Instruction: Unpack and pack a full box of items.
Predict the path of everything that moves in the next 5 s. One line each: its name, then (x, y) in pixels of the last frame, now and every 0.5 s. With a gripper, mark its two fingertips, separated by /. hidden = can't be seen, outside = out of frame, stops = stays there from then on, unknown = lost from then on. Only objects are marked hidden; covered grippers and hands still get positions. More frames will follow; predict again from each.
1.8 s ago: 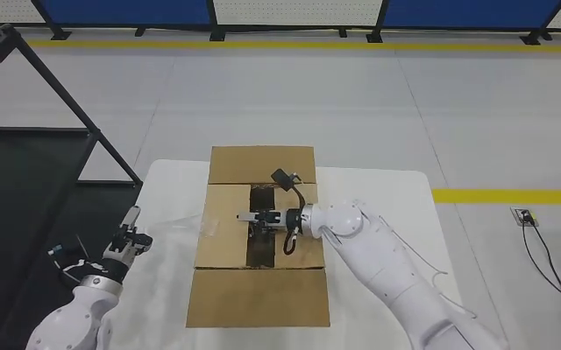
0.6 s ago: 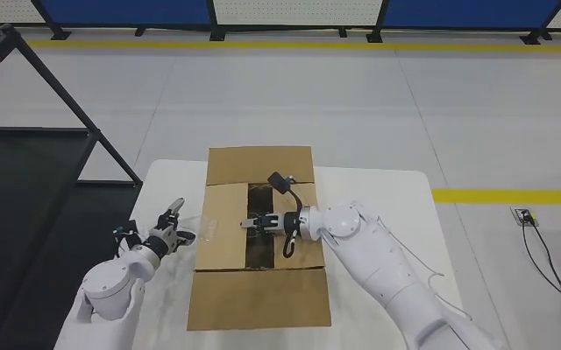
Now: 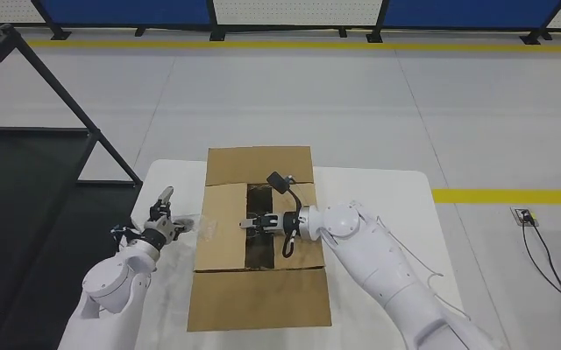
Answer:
clear tape strip: (170, 226) (169, 224) (170, 220) (171, 215) (172, 209) (166, 211) (160, 212) (154, 213) (149, 215) (144, 217) (145, 219)
robot's left gripper: (188, 223)/(168, 186) (183, 218)/(156, 183) (190, 219)/(169, 182) (179, 205)/(167, 187) (175, 204)/(164, 189) (166, 205)/(156, 192) (161, 203)/(155, 197) (154, 201)/(153, 200) (149, 203)/(148, 202) (143, 206)/(143, 205) (147, 210)/(138, 201)
robot's right gripper: (240, 223)/(240, 224) (240, 222)/(241, 222) (241, 222)/(241, 222) (242, 221)/(242, 221) (242, 220)/(242, 220) (241, 220)/(242, 220) (241, 220)/(242, 220) (241, 220)/(241, 220) (241, 219)/(242, 219) (241, 215)/(242, 215) (242, 211)/(242, 211)

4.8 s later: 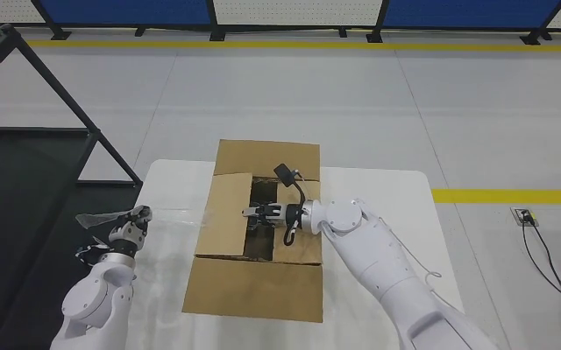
clear tape strip: (143, 217) (149, 221) (155, 225) (156, 226) (155, 231) (147, 232) (139, 233) (132, 234) (141, 240) (161, 248) (161, 248)
robot's left gripper: (141, 205)/(141, 205) (155, 222)/(128, 194) (152, 227)/(121, 196) (143, 232)/(109, 201) (137, 243)/(105, 211) (111, 241)/(72, 213) (88, 241)/(30, 225) (68, 240)/outside (36, 252)/outside (69, 221)/outside (127, 224)/(84, 211)
robot's right gripper: (242, 211)/(242, 211) (242, 212)/(242, 212) (242, 212)/(242, 213) (242, 213)/(242, 214) (241, 214)/(241, 214) (240, 215)/(240, 215) (239, 216)/(239, 216) (239, 216)/(240, 216) (239, 216)/(239, 216) (239, 215)/(239, 215) (242, 198)/(259, 202)

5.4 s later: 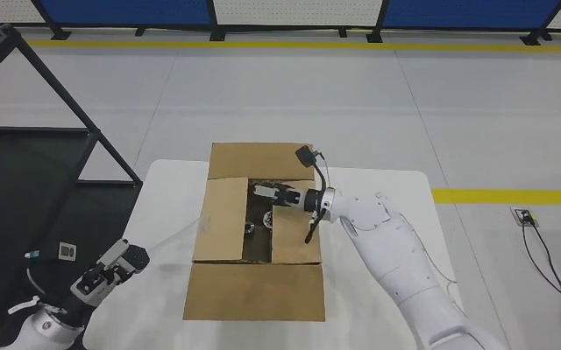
robot's left gripper: (142, 251)/(122, 242) (169, 274)/(156, 263) (177, 294)/(167, 286) (178, 295)/(168, 288) (176, 293)/(168, 282) (181, 294)/(175, 282) (190, 295)/(183, 284) (193, 277)/(177, 267) (198, 252)/(184, 236) (208, 234)/(209, 214) (218, 222)/(225, 201)
robot's right gripper: (255, 189)/(272, 192) (302, 147)/(309, 158) (307, 146)/(322, 162) (306, 147)/(321, 163) (304, 149)/(319, 165) (303, 147)/(315, 163) (310, 147)/(317, 160) (308, 153)/(316, 160) (302, 166)/(311, 174) (290, 174)/(303, 193) (285, 170)/(294, 198)

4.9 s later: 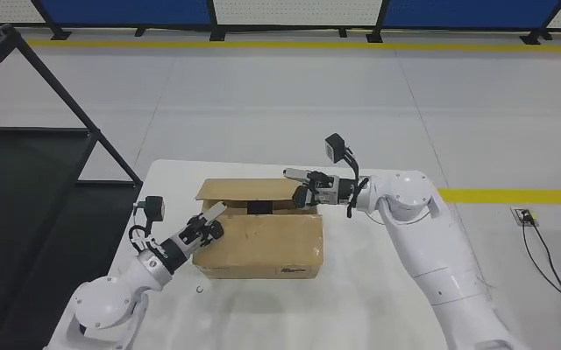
clear tape strip: (161, 248) (161, 248) (161, 248) (161, 248) (161, 248) (161, 247) (159, 237) (153, 222) (142, 211) (140, 209) (146, 213)
robot's left gripper: (217, 224)/(223, 203) (222, 217)/(231, 194) (161, 204)/(132, 181) (159, 214)/(130, 189) (177, 249)/(155, 223) (190, 248)/(170, 217) (185, 229)/(160, 199) (176, 216)/(146, 186) (171, 208)/(135, 181) (164, 207)/(125, 182) (167, 210)/(128, 184)
robot's right gripper: (285, 170)/(295, 197) (283, 177)/(291, 207) (282, 187)/(291, 210) (281, 188)/(291, 210) (280, 189)/(289, 210) (284, 193)/(292, 214) (282, 190)/(290, 213) (285, 186)/(291, 212) (284, 183)/(289, 211) stops

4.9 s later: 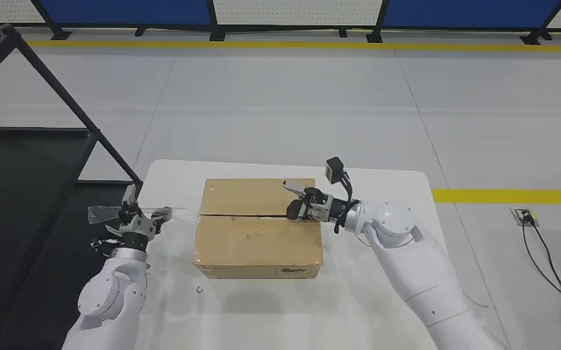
clear tape strip: (145, 213) (150, 213) (146, 209) (141, 205) (142, 196) (146, 185) (151, 173) (178, 171) (214, 176) stops
robot's left gripper: (166, 210)/(128, 184) (166, 212)/(129, 183) (167, 210)/(130, 180) (160, 199)/(113, 174) (157, 184)/(108, 159) (158, 178)/(110, 153) (179, 169)/(136, 146) (208, 172)/(184, 152) (238, 179)/(236, 160) (243, 171)/(225, 152) (231, 160)/(180, 141)
robot's right gripper: (285, 181)/(289, 209) (285, 180)/(289, 209) (284, 179)/(288, 208) (285, 177)/(289, 207) (289, 177)/(293, 207) (288, 181)/(293, 210) (292, 180)/(295, 209) (300, 178)/(301, 207) (308, 183)/(309, 211) (307, 185)/(306, 214) (300, 191)/(290, 220)

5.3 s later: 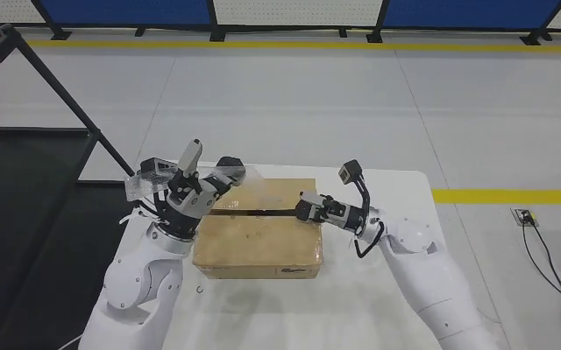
clear tape strip: (220, 176) (232, 185) (244, 194) (256, 203) (256, 196) (262, 181) (259, 180) (258, 176) (251, 175) (244, 174) (245, 176)
robot's left gripper: (239, 162)/(192, 142) (252, 167)/(209, 147) (262, 183)/(226, 159) (273, 195)/(244, 164) (275, 192)/(249, 161) (258, 183)/(236, 152) (217, 189)/(192, 158) (160, 198)/(115, 171) (185, 216)/(150, 191) (219, 220)/(191, 193) (231, 210)/(207, 183)
robot's right gripper: (302, 193)/(297, 207) (298, 203)/(299, 201) (303, 210)/(306, 203) (302, 245)/(299, 220) (290, 232)/(290, 230) (302, 207)/(302, 206) (301, 187)/(301, 187) (291, 162)/(292, 162) (266, 164)/(266, 164) (256, 160)/(256, 160) (258, 163)/(258, 163)

